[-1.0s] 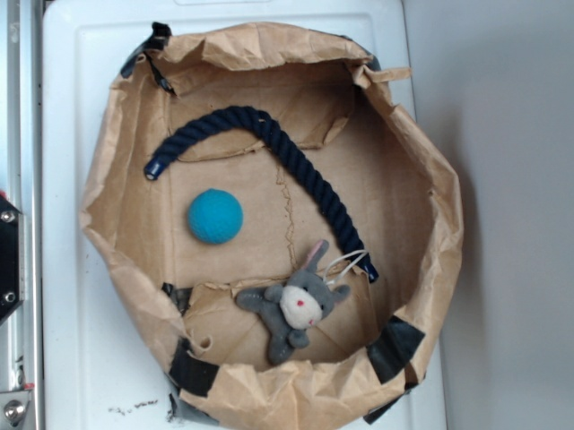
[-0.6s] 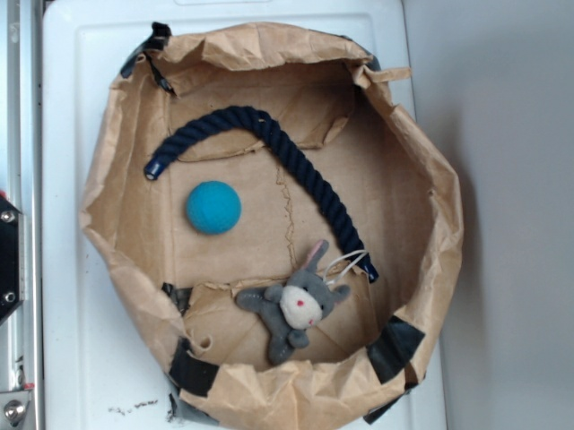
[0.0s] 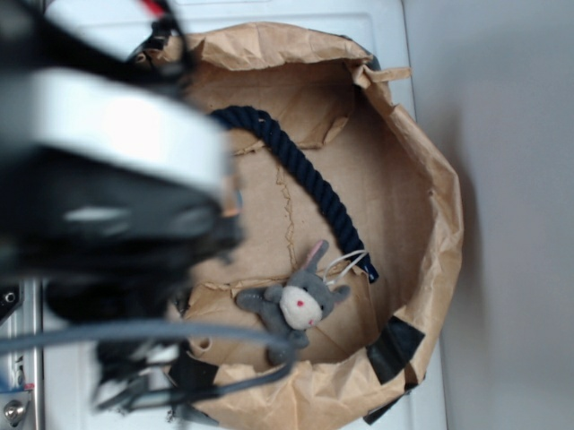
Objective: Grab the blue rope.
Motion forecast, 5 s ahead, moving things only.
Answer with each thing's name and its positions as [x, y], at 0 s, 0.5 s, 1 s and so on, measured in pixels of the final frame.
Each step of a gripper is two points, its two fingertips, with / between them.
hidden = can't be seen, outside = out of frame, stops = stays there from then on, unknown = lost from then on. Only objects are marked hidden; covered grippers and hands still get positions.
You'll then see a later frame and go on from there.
black robot gripper: [121, 260]/[202, 273] [231, 149]/[314, 171] [265, 134]/[348, 159] [267, 139]/[347, 162] [274, 159]/[343, 181] [283, 148]/[349, 168] [275, 136]/[336, 161] [283, 163]/[339, 174] [291, 190]/[343, 186] [295, 189]/[316, 185] [287, 180]/[307, 176]

